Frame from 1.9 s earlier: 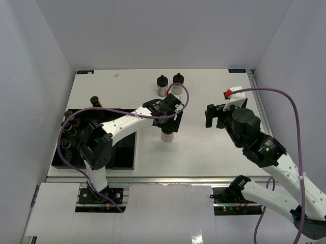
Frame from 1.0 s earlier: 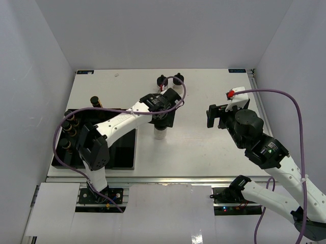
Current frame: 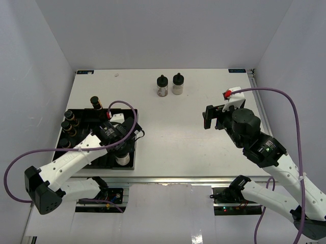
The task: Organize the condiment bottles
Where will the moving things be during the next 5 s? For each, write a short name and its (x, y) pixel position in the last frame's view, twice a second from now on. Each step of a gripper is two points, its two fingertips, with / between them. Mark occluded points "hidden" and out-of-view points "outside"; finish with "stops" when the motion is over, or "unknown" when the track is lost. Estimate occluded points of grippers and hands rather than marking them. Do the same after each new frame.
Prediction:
black-capped clear jar: (162, 86) (162, 86) (162, 86) (162, 86) (162, 86) (162, 86) (162, 86) (162, 86) (163, 86) (160, 88) (148, 91)
robot's left gripper: (115, 152)/(128, 149) (118, 151)/(131, 148) (115, 153)/(133, 148) (129, 114)/(149, 112) (147, 86)/(163, 88) (156, 79)/(170, 82) (155, 77)/(168, 80) (157, 82)/(170, 86) (159, 81)/(169, 84) (156, 84)/(165, 87) (143, 84)/(155, 86)
robot's right gripper: (204, 112)/(224, 108) (205, 112)/(225, 108) (207, 112)/(228, 108) (206, 113)/(227, 109) (201, 113)/(221, 107) (199, 111)/(219, 105) (198, 109)/(218, 104) (201, 108)/(221, 103) (201, 107)/(221, 102) (199, 108)/(219, 103) (200, 111)/(219, 105)

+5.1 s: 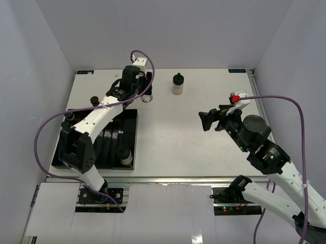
black-capped clear jar: (146, 91) (131, 114) (127, 125) (127, 134) (127, 137) stops
robot's left gripper: (139, 85)/(151, 87) (122, 108)/(135, 108) (116, 123)/(129, 121) (118, 130)/(129, 127) (119, 132)/(131, 129) (117, 128)/(133, 123) (138, 97)/(155, 97) (169, 82)/(182, 88) (172, 77)/(184, 84) (175, 77)/(185, 84) (175, 80)/(183, 85)
robot's right gripper: (200, 112)/(219, 105) (200, 114)/(219, 107) (198, 116)/(216, 108) (196, 117)/(214, 109) (194, 117)/(212, 109) (192, 117)/(210, 109) (193, 116)/(211, 109) (202, 112)/(222, 105) (205, 110)/(226, 104) stops

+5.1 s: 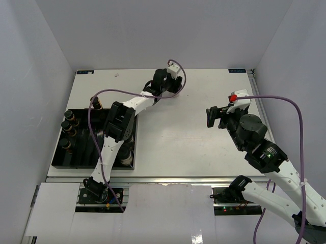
black-capped jar of white powder: (175, 87) (153, 98) (130, 109) (127, 111) (127, 117) stops
robot's left gripper: (173, 80)/(181, 86) (152, 73)/(164, 77) (126, 99)/(139, 100) (121, 102)/(134, 101) (119, 110)/(132, 109) (121, 112)/(133, 111) (122, 112)/(134, 111) (121, 113)/(134, 112) (119, 112)/(134, 111) (117, 90)/(135, 89) (166, 125)/(182, 134)
robot's right gripper: (207, 109)/(229, 104) (207, 110)/(227, 105) (204, 116)/(223, 109) (207, 119)/(226, 112) (205, 118)/(224, 111) (202, 118)/(221, 111) (202, 118)/(221, 111) (202, 119)/(221, 112) (202, 119)/(221, 112) (199, 117)/(217, 110) (194, 124)/(211, 121)

